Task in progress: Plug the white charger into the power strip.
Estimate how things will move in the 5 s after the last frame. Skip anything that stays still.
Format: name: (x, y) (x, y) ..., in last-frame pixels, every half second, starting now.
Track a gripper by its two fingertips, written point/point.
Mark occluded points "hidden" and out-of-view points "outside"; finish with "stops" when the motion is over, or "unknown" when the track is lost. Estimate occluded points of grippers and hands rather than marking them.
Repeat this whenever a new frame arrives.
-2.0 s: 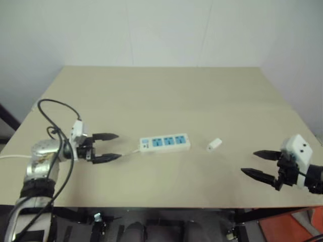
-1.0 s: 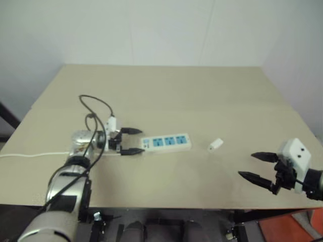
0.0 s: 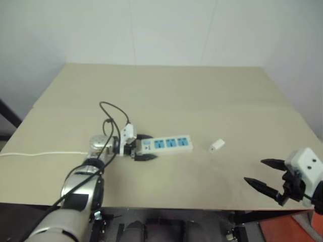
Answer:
white power strip with blue sockets: (167, 145) (167, 146) (167, 147) (169, 148) (170, 149) (168, 148) (169, 148) (171, 151) (174, 154) stops
white charger: (217, 145) (216, 145) (217, 145) (218, 146) hidden hidden hidden hidden (203, 119) (181, 124) (165, 138)
left gripper: (154, 138)/(158, 156) (151, 139)/(155, 156) (151, 140)/(155, 156) (152, 140)/(156, 157) (152, 140)/(156, 157) (152, 140)/(155, 157) (152, 141)/(155, 158) (154, 142)/(157, 160) (157, 144)/(159, 162) stops
right gripper: (260, 161)/(244, 178) (257, 157)/(241, 174) (245, 149)/(235, 167) (219, 143)/(222, 163) (202, 142)/(215, 160) (204, 140)/(218, 157) (207, 139)/(214, 150) (205, 129)/(208, 138) (200, 112)/(197, 119) (181, 112)/(177, 116) (162, 127)/(159, 133)

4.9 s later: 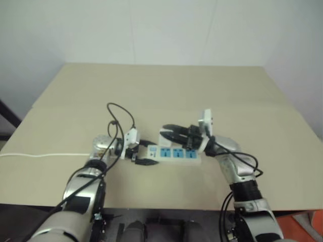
white charger: (166, 138) (164, 139) (165, 141) (165, 143) (164, 144) (162, 144) (161, 145) (161, 145) (163, 146) stops
right gripper: (163, 127)/(159, 133) (161, 129)/(158, 135) (161, 131)/(158, 137) (161, 133)/(158, 139) (160, 135)/(157, 143) (158, 136)/(156, 144) (157, 136)/(155, 144) (157, 136)/(155, 144) (159, 134)/(156, 147) (160, 132)/(157, 150) (162, 133)/(160, 154)

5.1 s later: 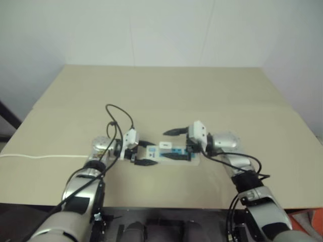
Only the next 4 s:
left gripper: (156, 145)/(158, 163) (156, 145)/(158, 163) (156, 145)/(158, 163) (154, 145)/(156, 163) (154, 145)/(156, 163) (155, 145)/(157, 164) (137, 140)/(137, 159) (115, 138)/(116, 159) (116, 141)/(116, 162)
right gripper: (163, 134)/(160, 154) (163, 140)/(161, 149) (163, 139)/(160, 148) (161, 139)/(158, 147) (160, 139)/(158, 157) (160, 139)/(158, 159) (178, 137)/(176, 158) (210, 136)/(207, 158) (219, 140)/(215, 161)

